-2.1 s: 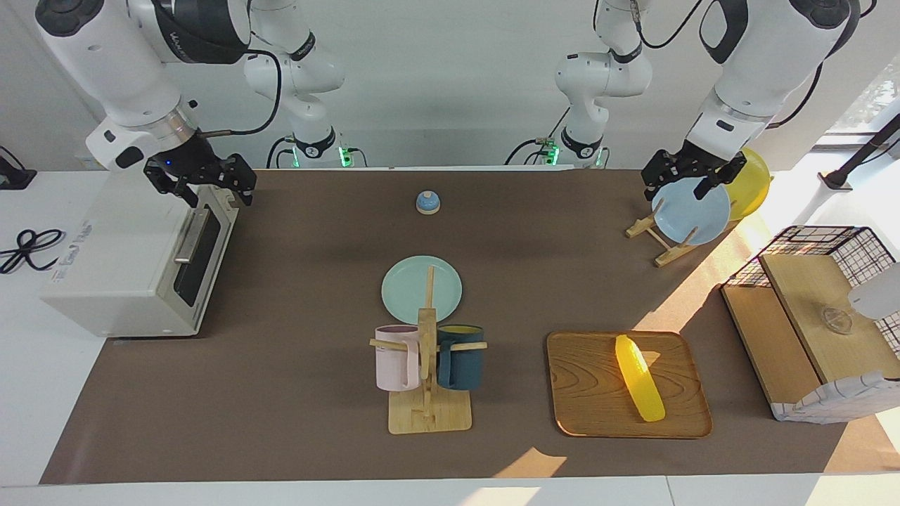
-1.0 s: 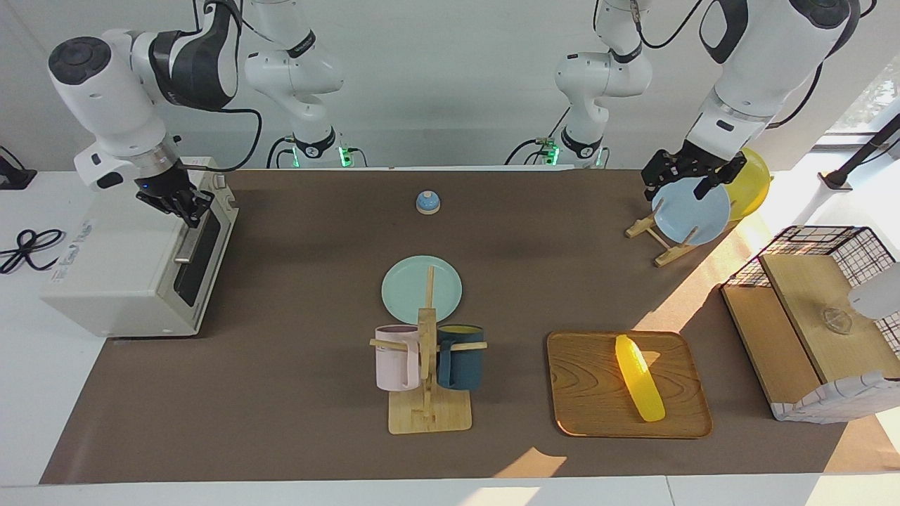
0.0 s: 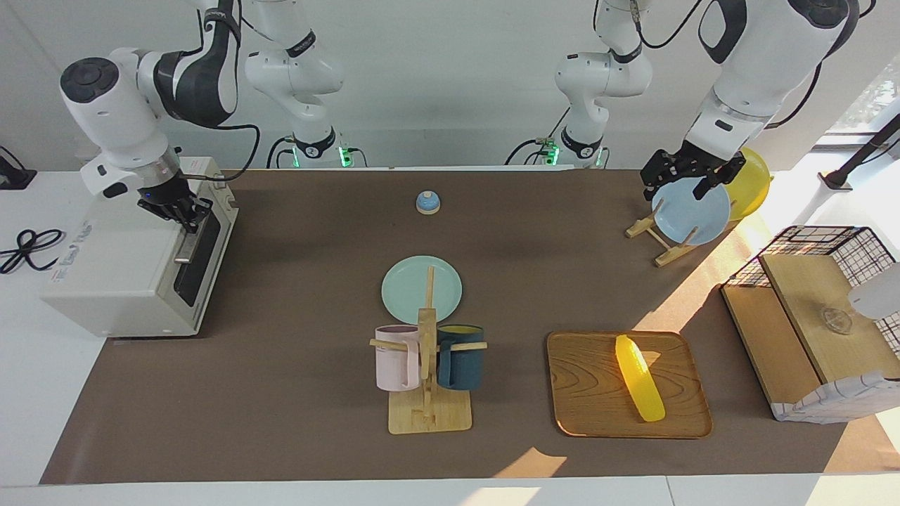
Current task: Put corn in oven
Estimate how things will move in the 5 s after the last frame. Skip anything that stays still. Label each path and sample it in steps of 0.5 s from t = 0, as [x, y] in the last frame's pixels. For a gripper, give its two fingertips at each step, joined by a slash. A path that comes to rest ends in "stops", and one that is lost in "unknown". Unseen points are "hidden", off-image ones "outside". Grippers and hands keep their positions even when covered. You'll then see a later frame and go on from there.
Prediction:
yellow corn cob: [640, 377] [640, 377] [640, 377] [640, 377] [640, 377] [640, 377] [640, 377] [639, 378] [636, 376] [631, 360] [557, 319]
oven door with glass window: [201, 259] [201, 259] [204, 259] [219, 264] [235, 273] [240, 276] stops
robot's left gripper: [651, 197]/[697, 195] [651, 198]/[697, 196] [653, 200]/[700, 199] [643, 255]/[687, 252] [630, 334]/[673, 331] [643, 369]/[686, 368] [622, 379]/[663, 380] [623, 384]/[655, 385] [621, 381]/[645, 382] [604, 343]/[629, 344] [536, 309]/[561, 310]
robot's right gripper: [188, 229]/[189, 229] [188, 228]/[189, 228] [193, 230]/[193, 230] [253, 250]/[253, 250] [277, 271]/[277, 271] [281, 275]/[282, 275] [286, 278]/[287, 278] [306, 287]/[306, 287] [304, 277]/[305, 277] [283, 222]/[283, 222] [277, 210]/[286, 211]

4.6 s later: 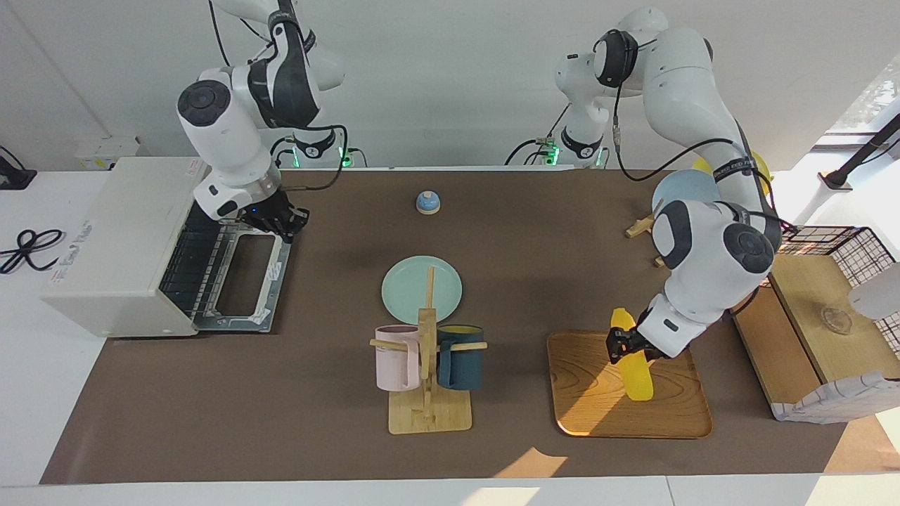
yellow corn cob: [630, 354] [535, 309] [479, 287] [432, 280] [424, 286] stops
robot's left gripper: [591, 331]/[617, 333] [521, 303]/[546, 304] [462, 276]/[486, 278] [418, 279]/[439, 281] [413, 284]/[434, 286] [426, 293]/[464, 294] [535, 290]/[576, 288] [616, 271]/[661, 265] [637, 206]/[683, 202] [634, 202]/[680, 200] [630, 210]/[676, 208]
robot's right gripper: [282, 214]/[282, 214] [273, 210]/[289, 211] [258, 206]/[300, 208] [259, 205]/[301, 207] [259, 204]/[301, 206] [260, 204]/[303, 205] [286, 226]/[330, 223] [404, 259]/[445, 254] [440, 272]/[477, 267] [445, 278]/[465, 275] [449, 277]/[452, 277]

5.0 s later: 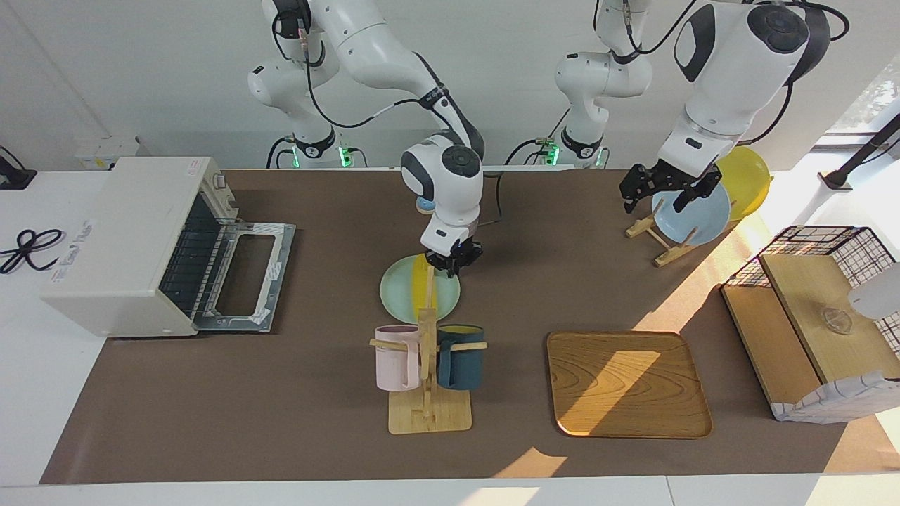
yellow corn cob: [423, 285] [368, 277] [285, 269] [222, 262] [196, 257] [191, 258] stops
light green plate: [419, 288] [375, 277] [293, 267] [233, 259] [207, 256] [201, 257] stops
robot's right gripper: [449, 277]/[453, 277] [414, 270]/[415, 270] [317, 262]/[318, 262] [260, 253]/[261, 253] [240, 254]/[241, 254] [238, 256]/[242, 256] [231, 257]/[250, 258] [304, 275]/[305, 275] [300, 283]/[300, 283] [286, 284]/[287, 284] [282, 282]/[283, 282]

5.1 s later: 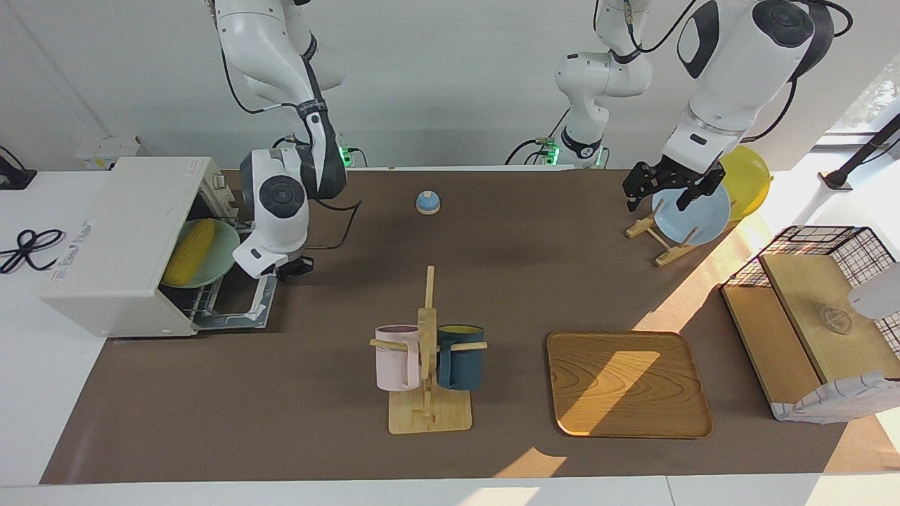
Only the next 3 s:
oven door with glass window: [242, 275] [213, 263] [203, 259] stops
robot's right gripper: [281, 280]/[281, 280] [215, 243]/[215, 243] [189, 218]/[207, 219] [209, 205]/[259, 201] [203, 208]/[254, 205] [202, 202]/[252, 199] [200, 196]/[250, 194]

